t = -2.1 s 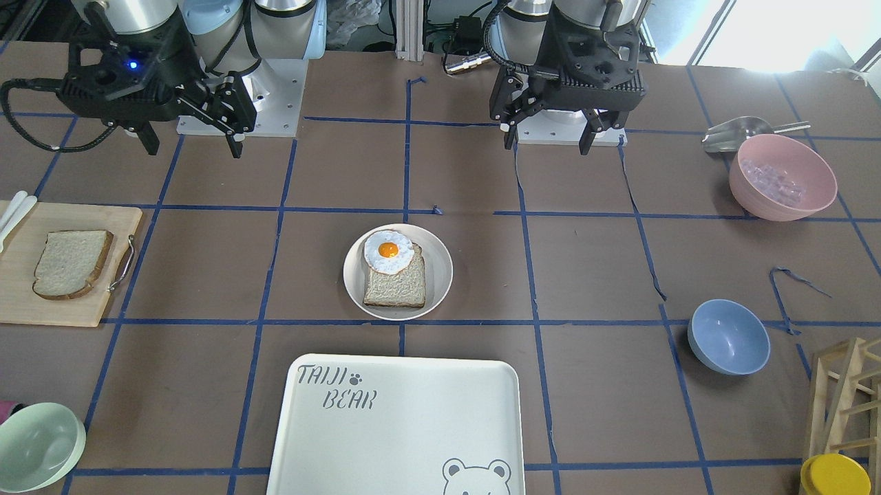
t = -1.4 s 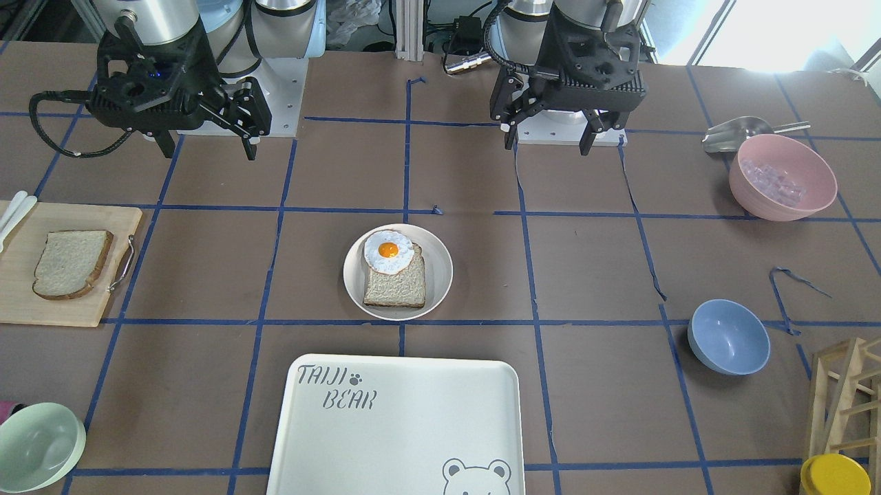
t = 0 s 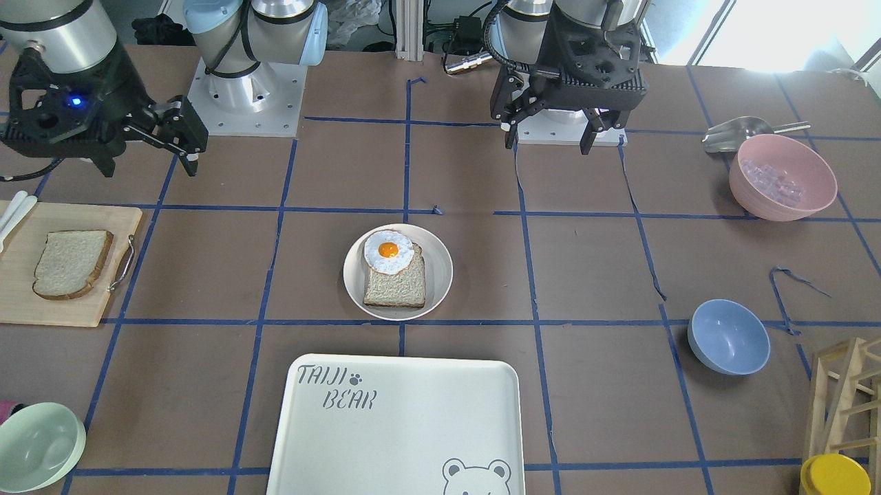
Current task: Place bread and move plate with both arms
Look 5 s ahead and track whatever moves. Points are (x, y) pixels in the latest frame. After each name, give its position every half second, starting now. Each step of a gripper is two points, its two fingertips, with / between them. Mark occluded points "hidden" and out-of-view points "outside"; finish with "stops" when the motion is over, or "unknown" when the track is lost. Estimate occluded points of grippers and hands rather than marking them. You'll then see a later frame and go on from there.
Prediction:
robot's right gripper: (191, 170)/(116, 171) (123, 192)/(54, 198) (74, 216)/(13, 224) (60, 240)/(9, 250) (67, 254)/(22, 265) (72, 261)/(30, 271) (78, 263)/(39, 273) (75, 262)/(46, 269) (64, 261)/(54, 263) (56, 258)/(49, 259) (40, 250)/(33, 252)

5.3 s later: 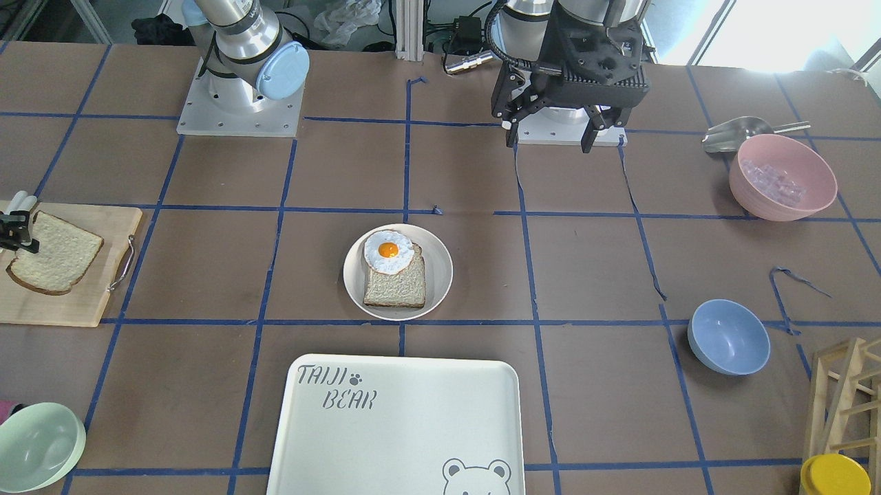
plain bread slice: (55, 253) (60, 243) (185, 243) (327, 243) (393, 246) (409, 251) (400, 258) (400, 263) (405, 266) stops
robot's left gripper: (582, 145)/(513, 140) (582, 145)/(513, 140) (582, 145)/(513, 140) (582, 146)/(513, 140) (582, 145)/(513, 141) (582, 146)/(513, 141) (582, 146)/(513, 141) (582, 146)/(513, 141) (582, 146)/(513, 140) (579, 149)/(511, 144) (557, 189)/(496, 187)
robot's right gripper: (38, 246)/(30, 247) (48, 234)/(41, 235) (166, 243)/(159, 246) (320, 235)/(314, 238) (387, 237)/(382, 239) (397, 238)/(392, 242) (385, 247)/(380, 251) (381, 249)/(372, 255) (387, 245)/(357, 263) (324, 257)/(271, 276) (232, 208)/(159, 221)

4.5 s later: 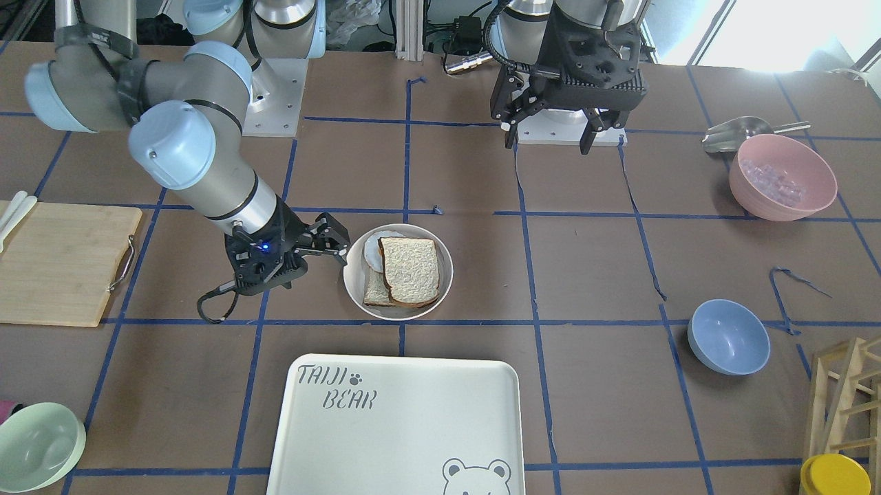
plain bread slice: (410, 269) (410, 269) (410, 269) (412, 269) (414, 269) (417, 271) (422, 281) (420, 316) (418, 351) (416, 377) (414, 399)
white round plate: (398, 272) (398, 272) (398, 272) (399, 272) (401, 272) (403, 274) (409, 284) (406, 320) (404, 356) (401, 383) (399, 403)
bread slice with egg topping: (395, 276) (395, 276) (395, 276) (396, 276) (398, 276) (400, 278) (404, 288) (401, 326) (398, 364) (395, 391) (392, 412)
fried egg: (388, 252) (388, 252) (388, 252) (389, 252) (390, 252) (392, 253) (396, 263) (391, 298) (386, 333) (382, 359) (379, 380)
robot's left gripper: (580, 148)/(512, 143) (558, 186)/(497, 183) (513, 238)/(465, 239) (490, 252)/(450, 255) (477, 260)/(444, 263) (461, 265)/(456, 265) (461, 267)/(459, 267) (458, 266)/(456, 266) (464, 315)/(462, 315) (460, 383)/(458, 384) (459, 396)/(456, 396)
robot's right gripper: (330, 257)/(278, 277) (236, 212)/(163, 225) (199, 170)/(118, 177) (200, 174)/(122, 175) (204, 174)/(126, 177) (204, 175)/(127, 177) (204, 175)/(127, 177) (202, 175)/(126, 177) stops

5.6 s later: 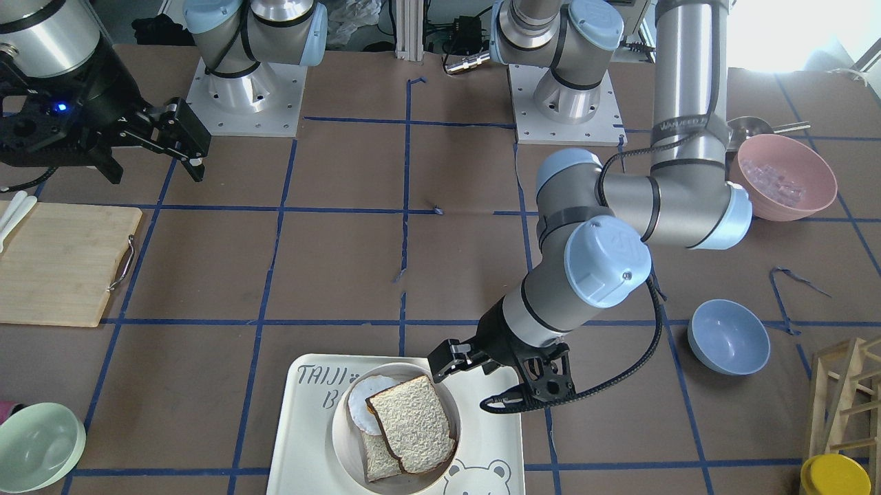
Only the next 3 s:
robot's left gripper: (479, 368)/(439, 375) (513, 243)/(454, 247) (586, 146)/(518, 143) (609, 161)/(538, 157) stops

